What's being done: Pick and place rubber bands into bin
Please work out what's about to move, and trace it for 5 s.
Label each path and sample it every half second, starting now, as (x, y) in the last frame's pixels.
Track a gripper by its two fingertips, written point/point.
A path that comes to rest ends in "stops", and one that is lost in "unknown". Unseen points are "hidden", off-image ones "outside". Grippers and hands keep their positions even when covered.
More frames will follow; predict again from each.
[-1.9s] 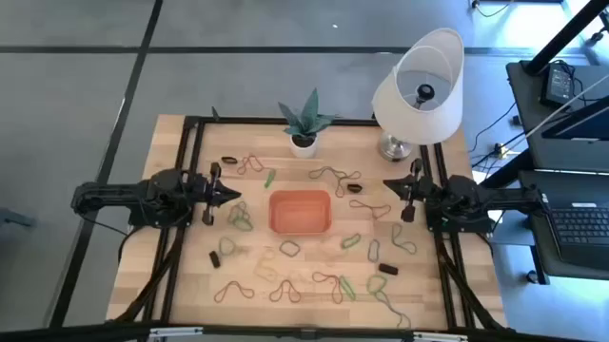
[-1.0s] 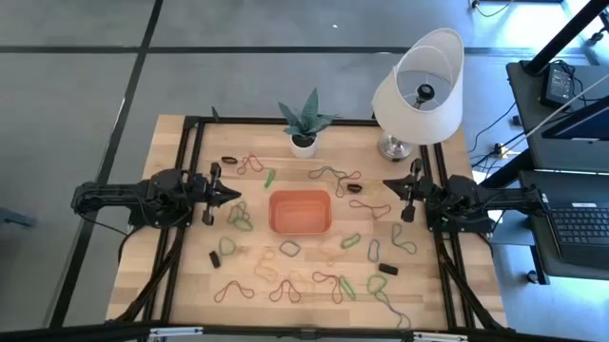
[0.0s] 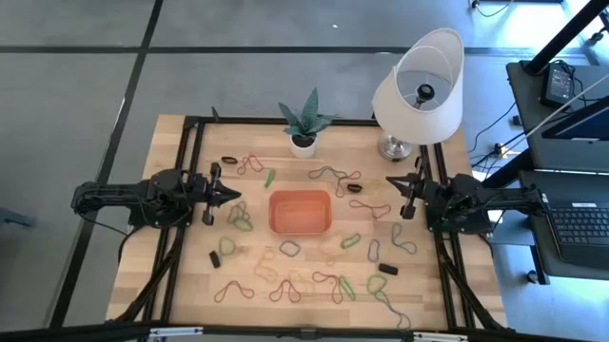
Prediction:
robot's right gripper: (386, 178)/(387, 177) (388, 176)/(388, 176) (389, 178)/(389, 177) (383, 180)/(383, 180) (358, 180)/(358, 180) (352, 188)/(353, 186) (351, 196)/(356, 187) (353, 193)/(356, 188) (354, 186)/(354, 186) (305, 193)/(305, 193) (299, 218)/(299, 217)

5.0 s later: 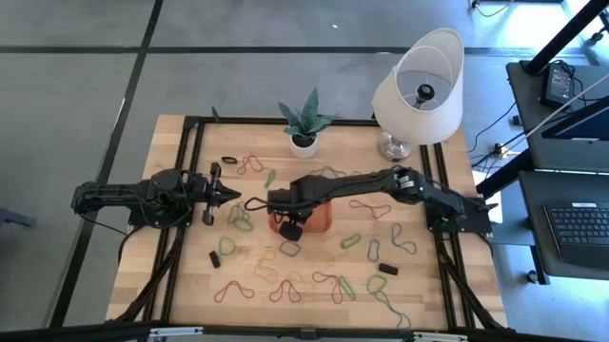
robot's left gripper: (241, 195)/(241, 196) (241, 195)/(241, 196) (241, 195)/(241, 196) (241, 192)/(241, 193) (244, 187)/(244, 187) (246, 188)/(247, 188) (227, 194)/(230, 198) (219, 194)/(225, 199) (223, 202)/(228, 206) (225, 204)/(225, 204) (249, 193)/(249, 193)
robot's right gripper: (299, 218)/(299, 217) (298, 221)/(302, 214) (301, 214)/(304, 207) (323, 203)/(324, 202) (371, 214)/(371, 214) stops

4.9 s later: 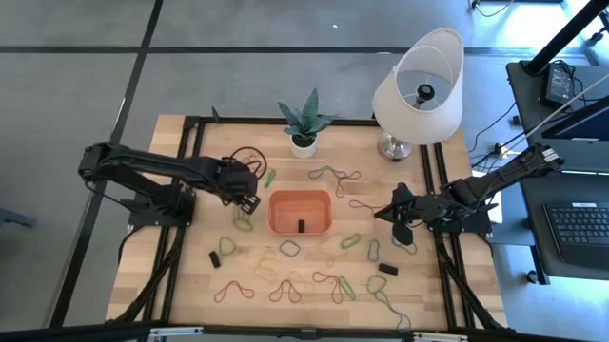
robot's left gripper: (244, 195)/(244, 196) (270, 185)/(270, 185) (296, 206)/(296, 206) (303, 217)/(303, 218) (299, 202)/(302, 209) (275, 207)/(275, 207) (246, 212)/(246, 212) (238, 212)/(238, 212) stops
robot's right gripper: (375, 217)/(375, 216) (375, 217)/(375, 216) (375, 217)/(375, 216) (375, 217)/(375, 216) (374, 217)/(374, 216) (364, 217)/(364, 217) (351, 238)/(351, 238) (366, 276)/(369, 275) (368, 280)/(374, 279) (368, 282)/(371, 282) (367, 284)/(370, 284)

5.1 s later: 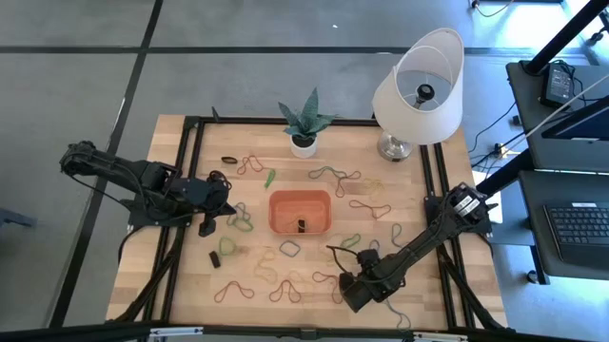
green rubber band: hidden hidden hidden (344, 279) hidden hidden hidden hidden (310, 217) stops
robot's left gripper: (236, 213)/(236, 213) (236, 213)/(236, 213) (236, 212)/(236, 212) (236, 212)/(236, 212) (236, 212)/(236, 212) (237, 208)/(237, 209) (237, 208)/(237, 209) (245, 208)/(245, 208) (263, 217)/(263, 217) (251, 225)/(252, 225) (221, 234)/(228, 239)
robot's right gripper: (368, 285)/(371, 284) (367, 287)/(368, 287) (366, 268)/(366, 268) (317, 219)/(317, 219) (309, 209)/(309, 209) (312, 214)/(314, 212) (310, 212)/(315, 208) (326, 216)/(326, 216) (367, 225)/(367, 224) (382, 219)/(382, 218) (386, 219)/(386, 217)

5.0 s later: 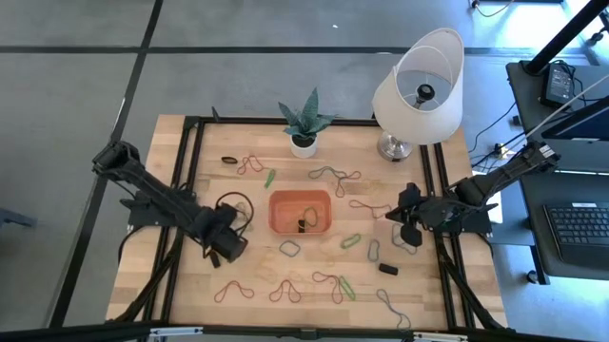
black rubber band: (215, 259) hidden hidden hidden hidden hidden hidden hidden hidden (289, 212) (289, 212)
robot's left gripper: (221, 234)/(228, 239) (214, 251)/(221, 253) (213, 255)/(220, 256) (213, 264)/(214, 265) (229, 251)/(229, 251) (274, 207)/(274, 207) (291, 206)/(291, 207) (286, 201)/(290, 207) (280, 201)/(280, 201) (256, 201)/(256, 201) (244, 199)/(244, 199)
robot's right gripper: (386, 219)/(386, 217) (386, 219)/(386, 217) (385, 219)/(386, 218) (384, 219)/(384, 218) (384, 219)/(384, 218) (383, 219)/(383, 218) (382, 220)/(382, 219) (382, 220)/(382, 219) (375, 221)/(375, 221) (365, 206)/(366, 206) (368, 207)/(372, 204)

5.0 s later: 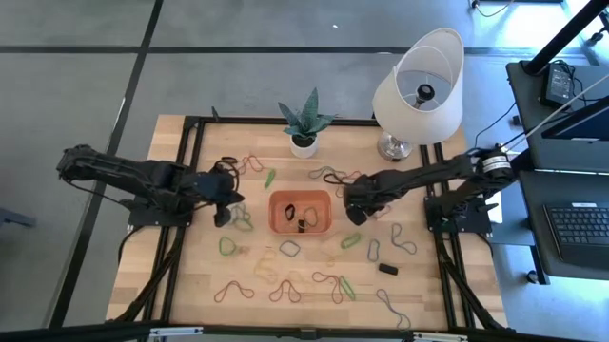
red rubber band: (371, 208) (371, 208) (371, 208) (371, 208) (371, 208) (371, 211) hidden hidden hidden (310, 213) (309, 212)
robot's right gripper: (368, 207)/(372, 204) (369, 208)/(373, 203) (370, 211)/(371, 210) (375, 210)/(375, 210) (372, 216)/(375, 213) (369, 220)/(372, 215) (373, 212)/(373, 212) (344, 190)/(344, 190) (299, 203)/(299, 203) (308, 211)/(308, 211) (308, 211)/(311, 206)

